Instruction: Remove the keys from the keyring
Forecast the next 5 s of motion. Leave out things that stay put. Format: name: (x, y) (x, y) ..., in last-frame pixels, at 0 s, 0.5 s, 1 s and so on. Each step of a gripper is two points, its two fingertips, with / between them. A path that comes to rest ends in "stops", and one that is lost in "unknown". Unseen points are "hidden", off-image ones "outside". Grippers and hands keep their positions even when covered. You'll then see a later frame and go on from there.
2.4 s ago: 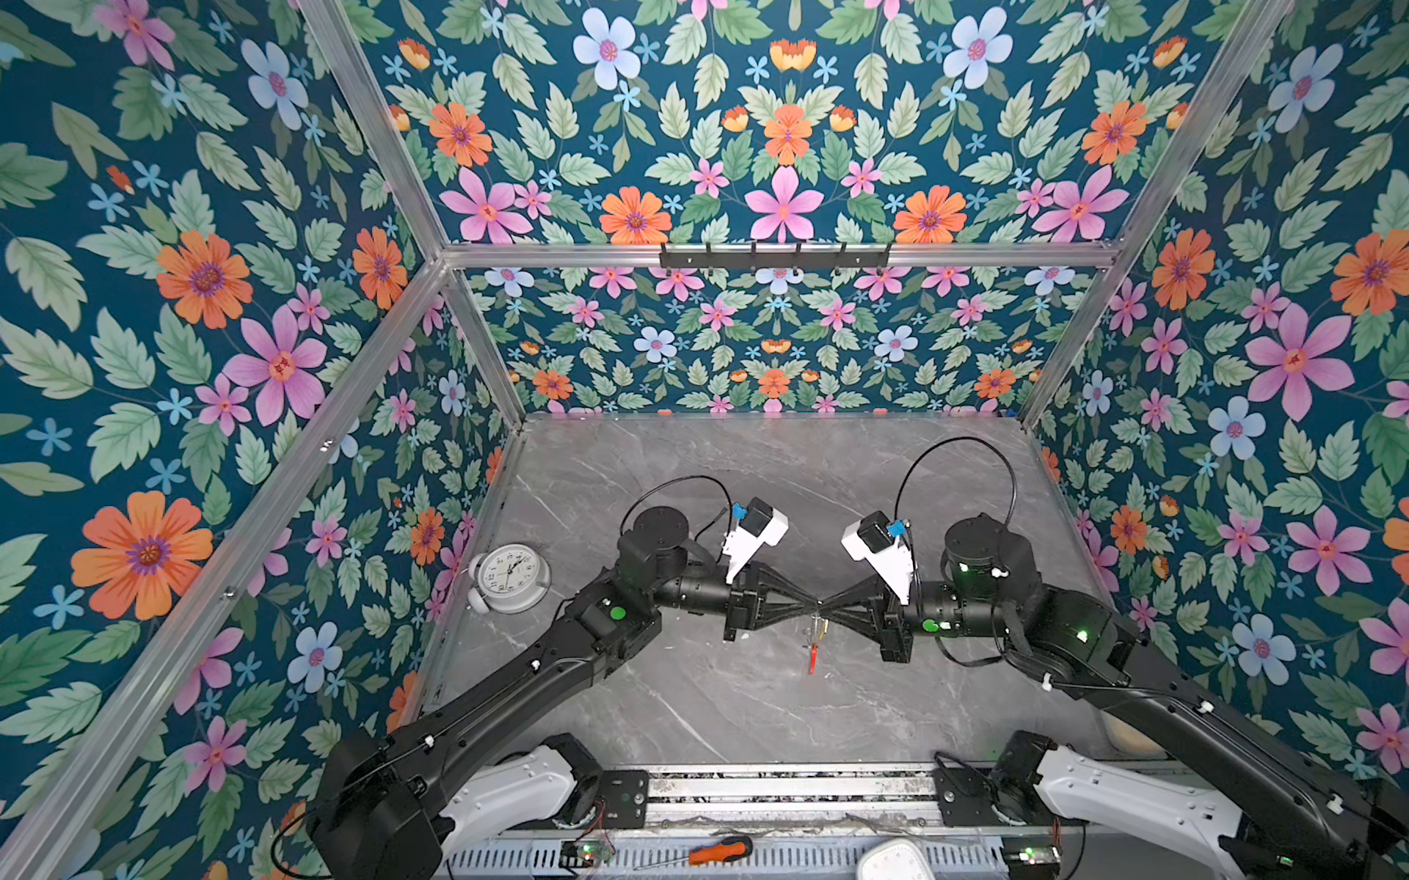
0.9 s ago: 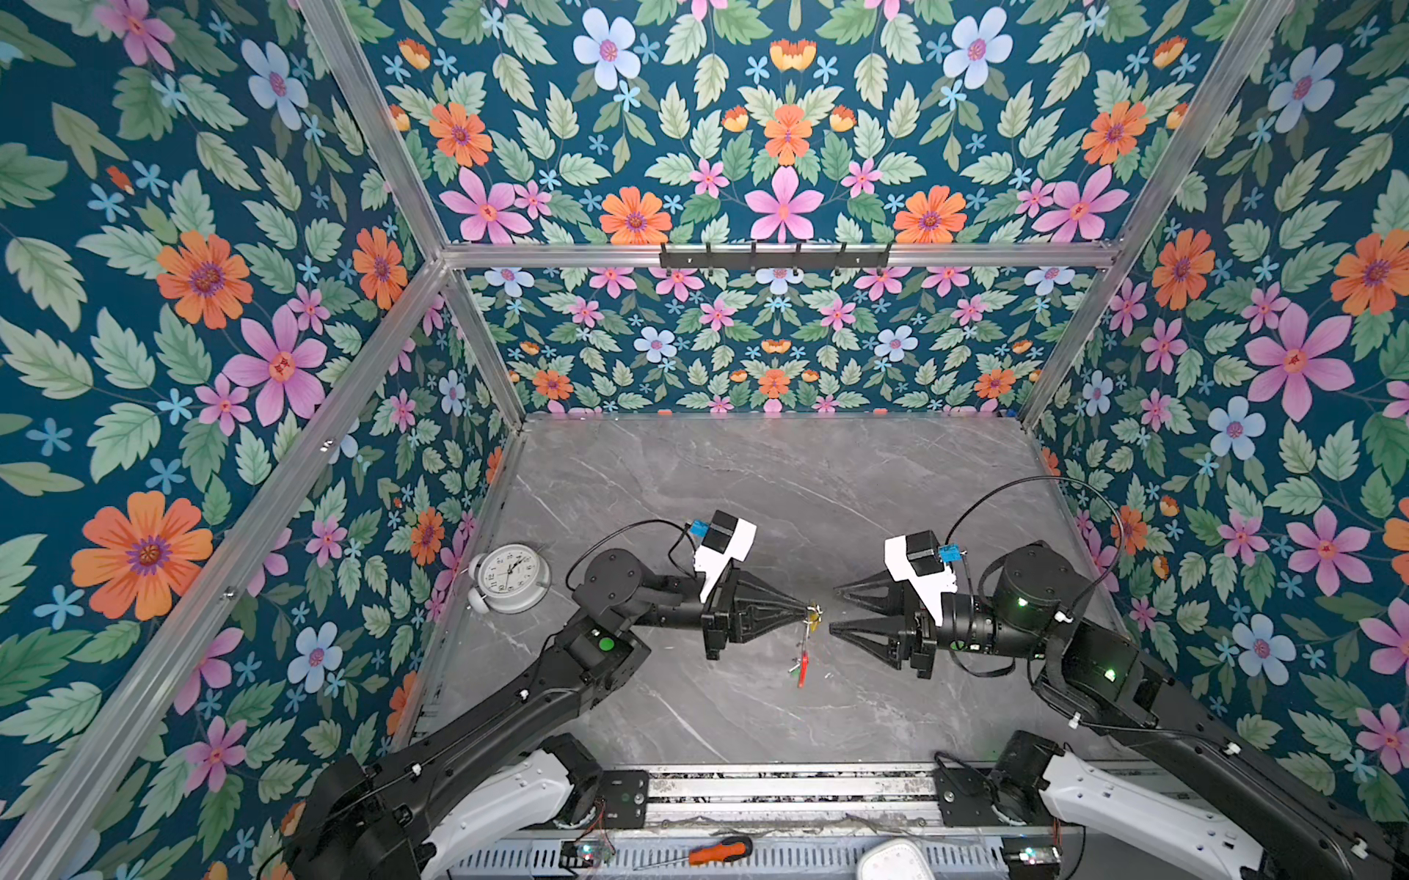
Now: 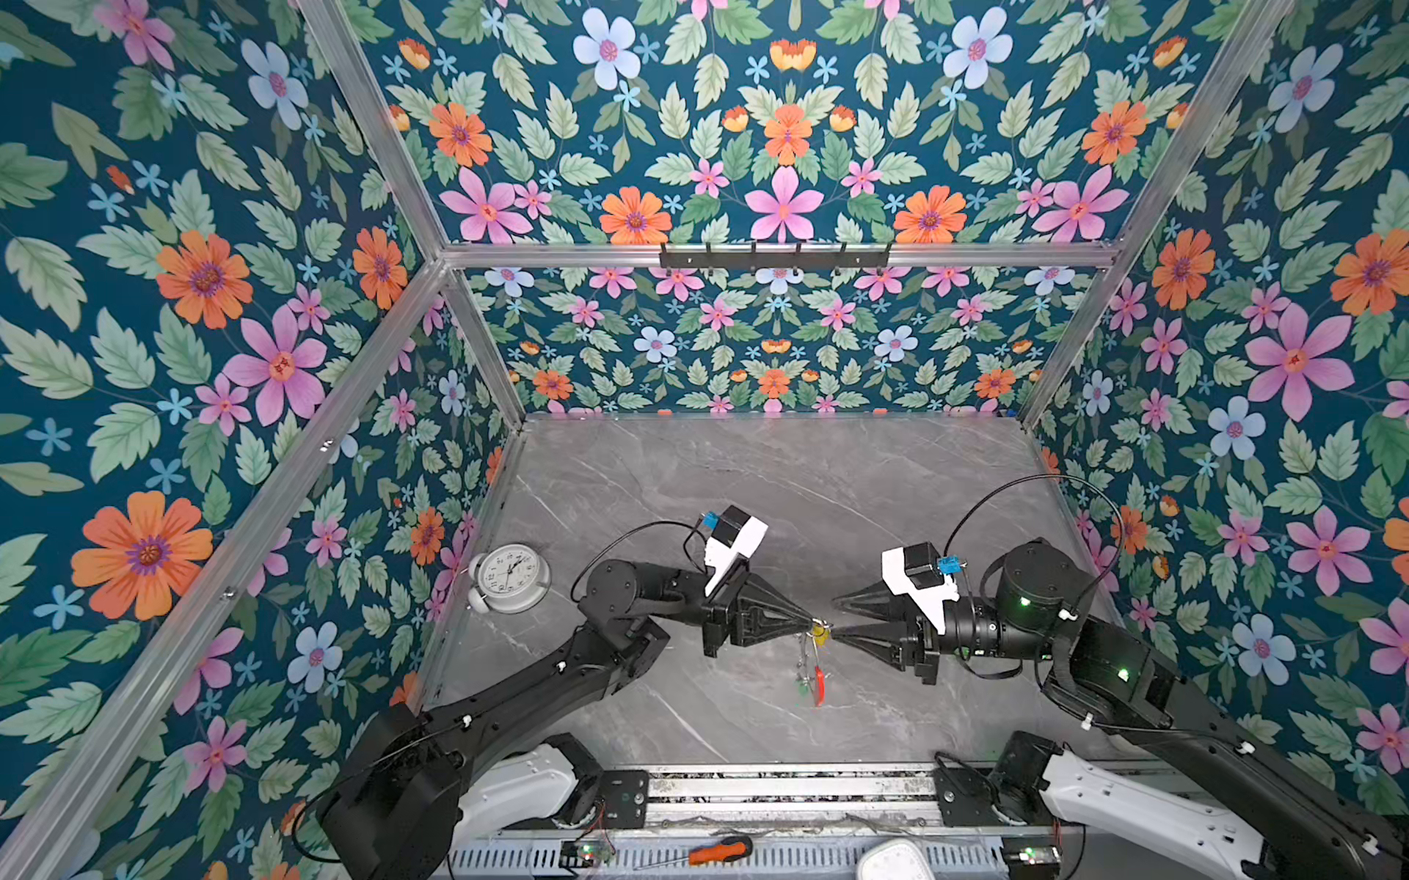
large metal keyring with red grip: (812, 667) (804, 667) (797, 669) (790, 641) (798, 618) (795, 618) (790, 618) (796, 616) (816, 623) stops
key with yellow tag: (819, 636) (815, 638) (810, 638) (794, 623) (793, 598) (793, 598) (793, 601) (794, 602) (809, 605) stops
key with green tag: (804, 680) (799, 680) (788, 717) (783, 664) (800, 664) (801, 664) (762, 651) (778, 640) (813, 645) (823, 661) (812, 666)
robot's left gripper: (810, 622)/(810, 623) (811, 622)/(811, 623) (805, 612)/(805, 613) (796, 598)/(796, 598) (787, 572)/(787, 572) (789, 573)/(789, 574) (791, 578)/(791, 579) (792, 577)/(792, 578) (800, 561)/(803, 585) (811, 581)/(814, 598) (814, 592)/(815, 597)
robot's right gripper: (832, 632)/(833, 605) (826, 631)/(826, 623) (821, 632)/(821, 630) (807, 629)/(807, 625) (830, 580)/(840, 552) (799, 577)/(798, 562) (797, 586)/(797, 576) (800, 582)/(800, 581) (813, 585)/(813, 584) (822, 595)/(822, 594) (815, 597)/(816, 596)

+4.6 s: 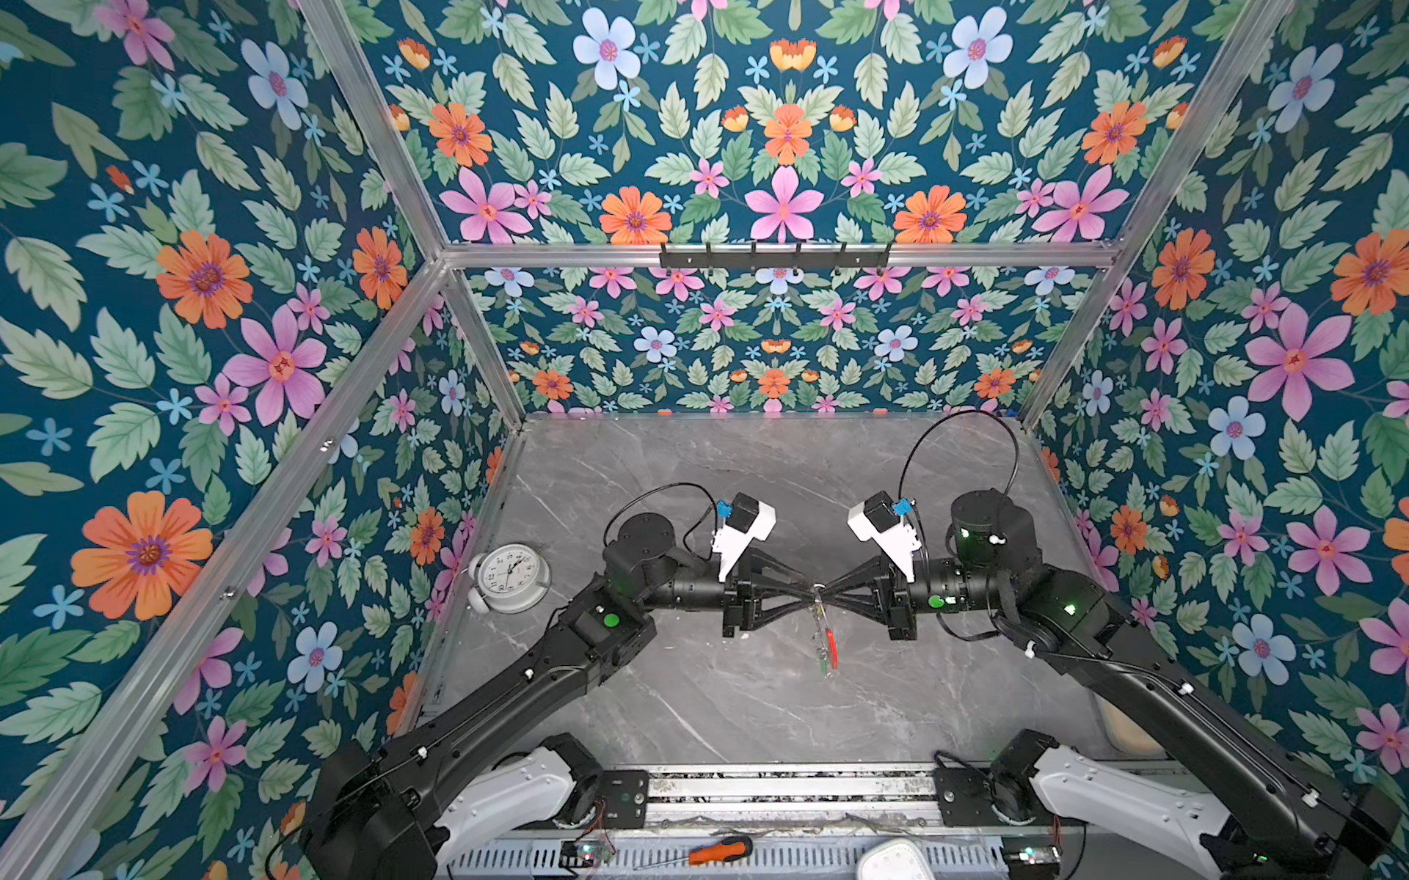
large metal keyring with red grip: (823, 631) (815, 632) (804, 634) (793, 636) (794, 645) (795, 645) (790, 648) (790, 642) stops
key with green tag: (823, 664) (809, 667) (796, 670) (782, 667) (791, 683) (787, 676) (779, 687) (783, 675) (788, 673) (776, 669) (777, 667)
robot's right gripper: (822, 595)/(822, 594) (815, 598)/(815, 597) (809, 601)/(812, 592) (818, 600)/(826, 570) (804, 617)/(807, 585) (805, 621)/(804, 606) (800, 617)/(802, 588) (801, 615)/(801, 613) (792, 622)/(792, 620) (799, 629)/(801, 608) (810, 601)/(813, 576)

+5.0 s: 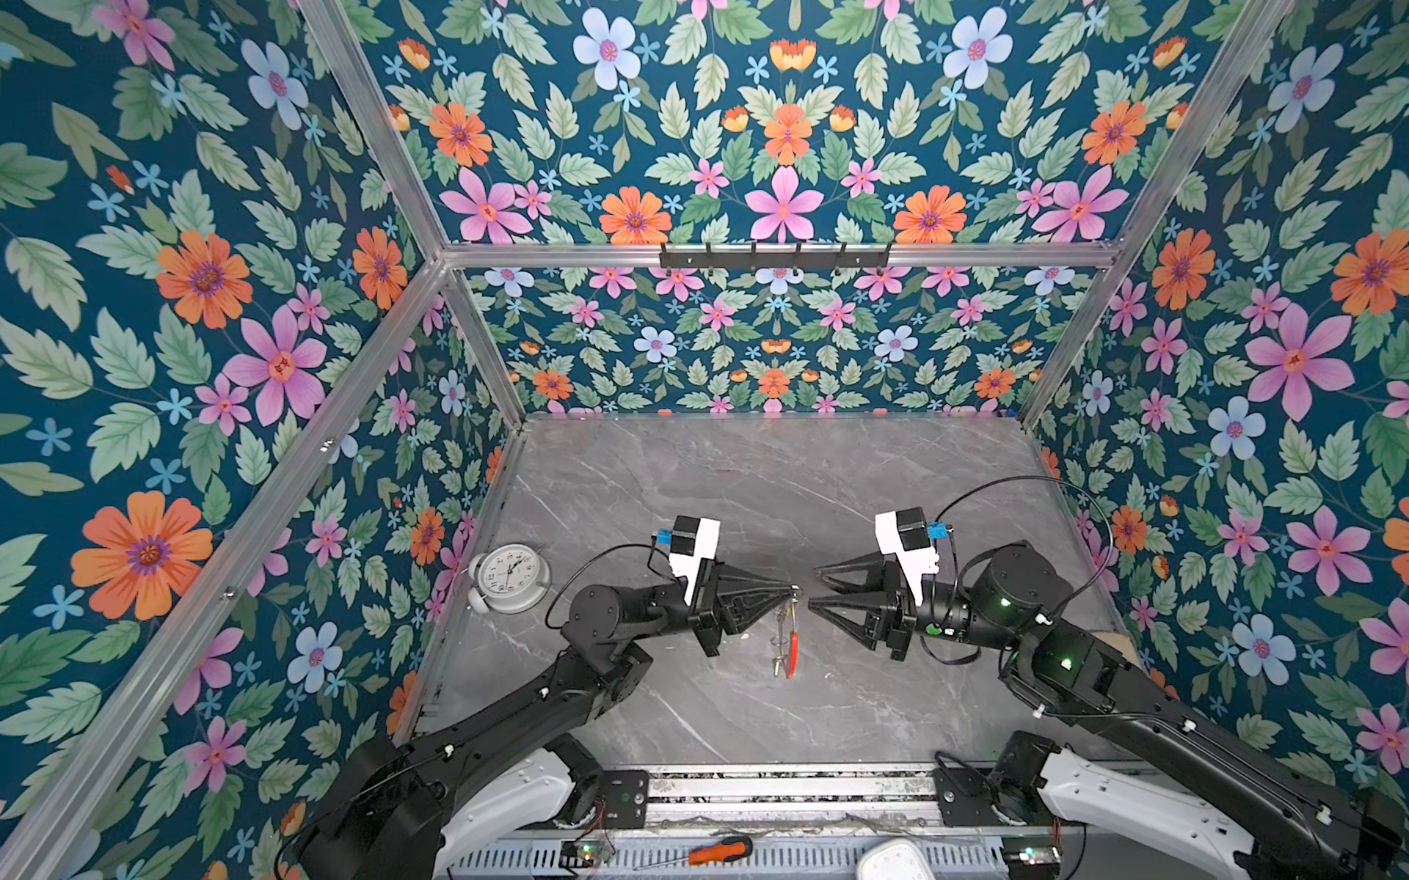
key with green tag: (777, 667) (793, 675) (784, 671) (777, 678) (806, 675) (796, 686) (784, 683) (797, 680) (803, 680) (787, 684) (786, 688)
robot's right gripper: (810, 601)/(813, 576) (798, 598)/(798, 589) (794, 595)/(794, 594) (806, 599)/(806, 598) (813, 609)/(813, 608) (811, 601)/(811, 600) (807, 603)/(807, 602) (815, 620)/(824, 590) (799, 624)/(805, 591) (798, 625)/(797, 620) (794, 630)/(794, 628)

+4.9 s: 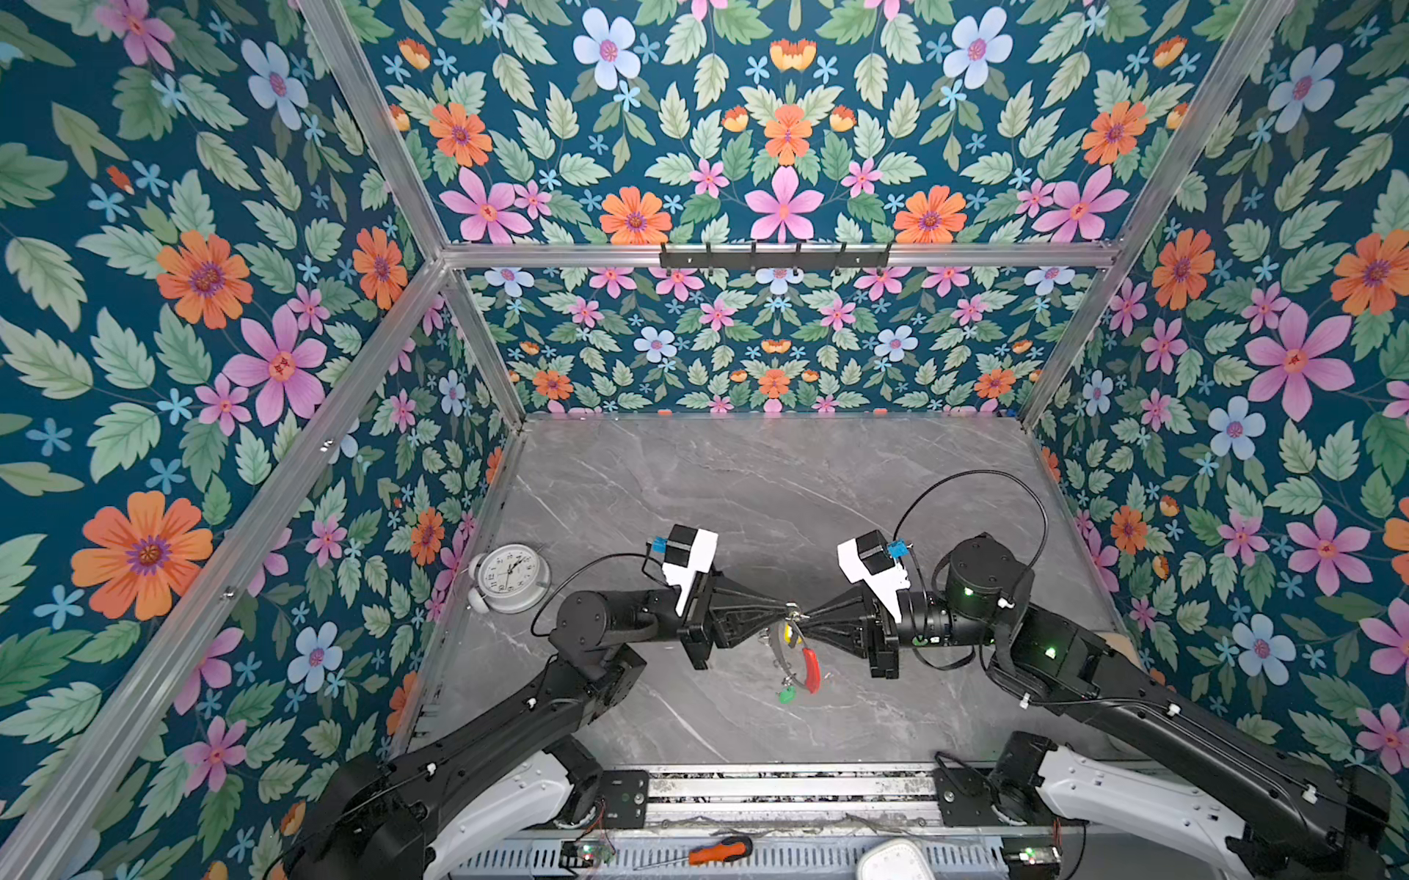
large metal keyring with red grip: (795, 653) (789, 647) (776, 633) (768, 628) (773, 624) (773, 629) (777, 618) (779, 606) (786, 597) (796, 598) (800, 620)
key with yellow tag: (790, 634) (780, 640) (814, 604) (828, 596) (828, 612) (832, 623) (832, 623) (832, 623) hidden hidden (832, 623)
key with green tag: (786, 693) (788, 670) (778, 662) (760, 675) (771, 659) (766, 678) (772, 652) (779, 641) (779, 656) (782, 667) (808, 685)
robot's left gripper: (786, 608)/(786, 608) (782, 604)/(782, 605) (777, 595)/(777, 596) (771, 587)/(771, 588) (770, 586)/(770, 586) (770, 589)/(770, 589) (768, 584)/(768, 585) (764, 569)/(764, 569) (765, 565)/(765, 565) (753, 561)/(765, 590) (770, 583)/(777, 614)
robot's right gripper: (796, 627)/(796, 625) (785, 642)/(785, 640) (814, 622)/(815, 620) (832, 586)/(833, 585) (828, 607)/(829, 607) (821, 607)/(841, 608) (815, 577)/(834, 568) (791, 611)/(809, 584) (782, 604)/(786, 599) (808, 594)/(810, 592) (815, 618)/(815, 616)

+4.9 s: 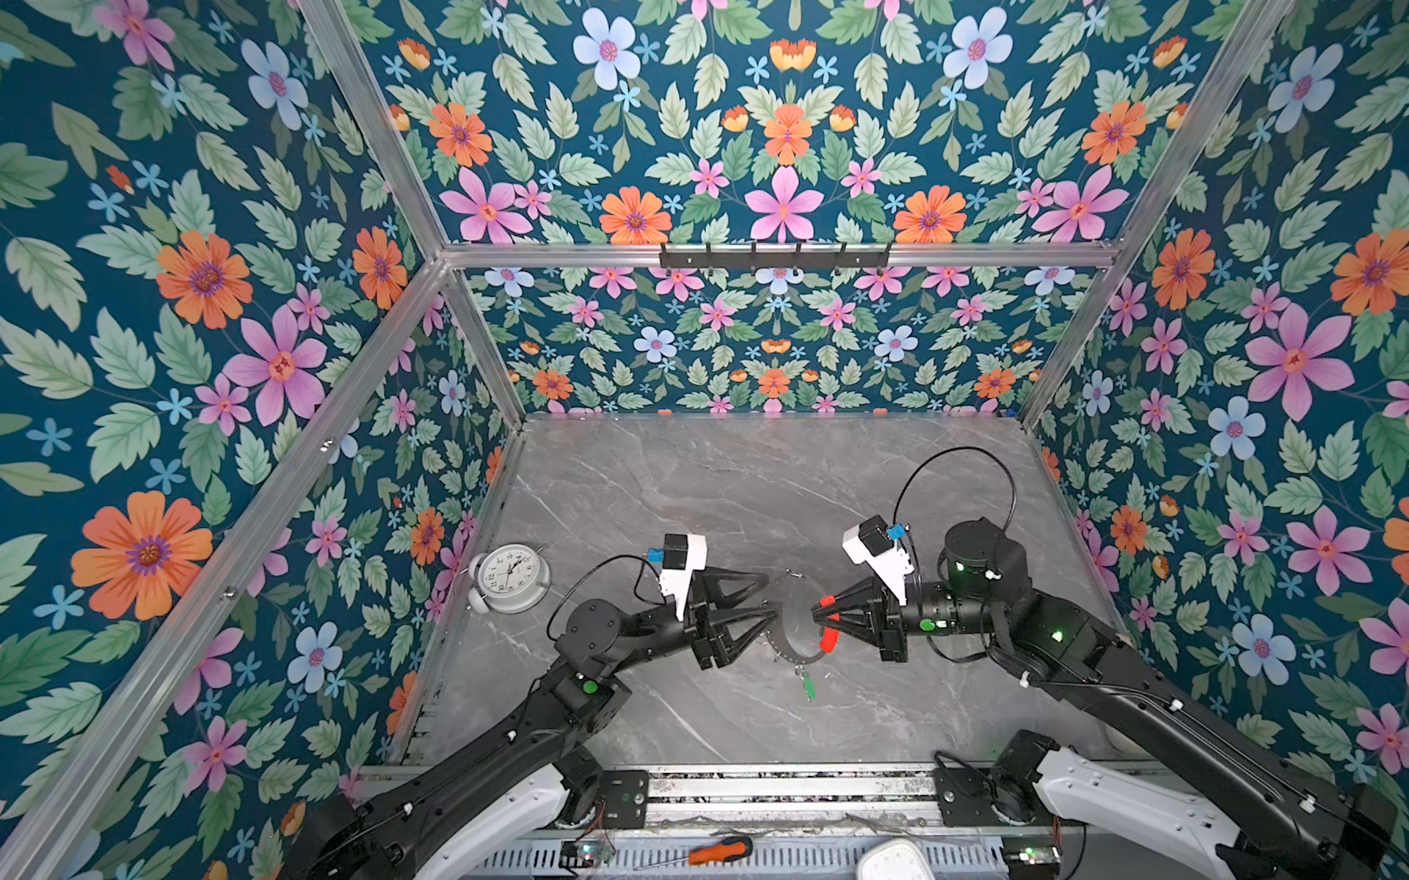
large metal keyring with red grip: (801, 618) (797, 627) (795, 623) (786, 557) (772, 541) (763, 532) (763, 532) (765, 534) (770, 549) (793, 580) (804, 605)
key with green tag: (808, 686) (808, 678) (795, 671) (788, 609) (788, 596) (788, 586) (788, 582) (790, 581) (794, 576) (802, 579) (805, 595)
robot's left gripper: (767, 579)/(776, 611) (782, 603)/(782, 610) (783, 596)/(783, 598) (764, 535)/(765, 536) (741, 514)/(743, 513) (743, 516)/(744, 516) (741, 516)/(742, 515) (742, 515)/(743, 515) (733, 530)/(750, 527) (732, 554)/(750, 553) (726, 550)/(745, 558)
robot's right gripper: (814, 616)/(815, 614) (812, 619)/(812, 617) (809, 610)/(814, 594) (821, 587)/(835, 566) (791, 597)/(807, 578) (784, 584)/(793, 574) (787, 579)/(787, 579) (793, 581)/(793, 580) (802, 573)/(803, 573) (808, 561)/(809, 560) (815, 565)/(815, 565)

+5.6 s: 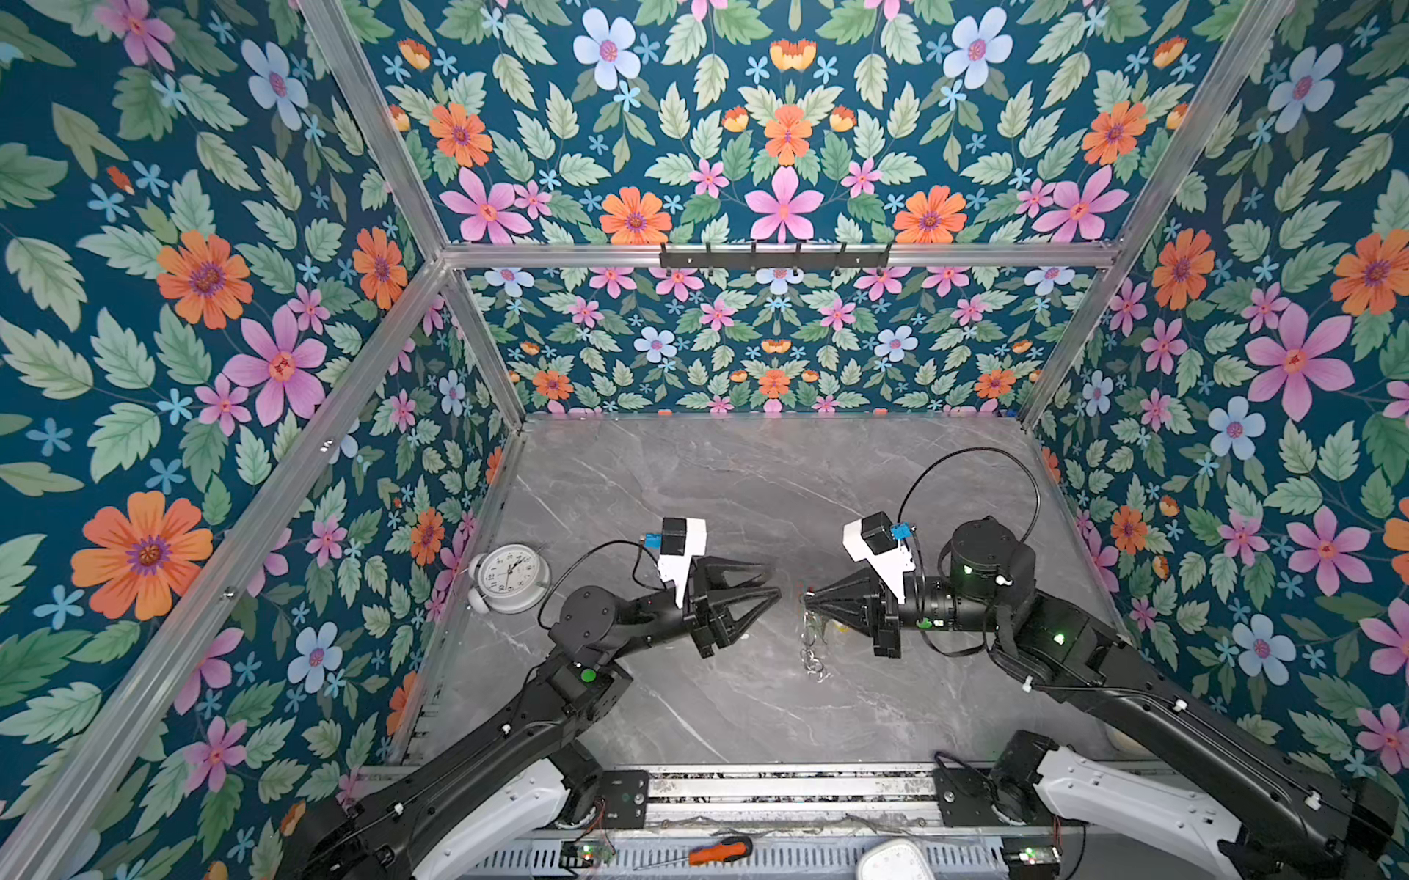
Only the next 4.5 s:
large metal keyring with red grip: (812, 631) (812, 631) (810, 624) (790, 627) (801, 627) (801, 601) (795, 601) (772, 606) stops
key with green tag: (808, 616) (805, 616) (802, 614) (797, 612) (799, 612) (788, 587) (780, 589) stops
robot's left gripper: (774, 570)/(779, 592) (793, 595)/(792, 608) (796, 597)/(795, 605) (798, 596)/(798, 602) (794, 596)/(794, 596) (782, 573)/(782, 573) (777, 569)/(777, 570) (770, 571)/(771, 572) stops
robot's right gripper: (807, 602)/(807, 601) (803, 603)/(803, 602) (803, 602)/(803, 601) (800, 596)/(800, 596) (799, 600)/(801, 585) (820, 586)/(829, 563) (803, 581)/(810, 557) (791, 576)/(791, 557) (783, 572)/(782, 560) (778, 568)/(778, 567)

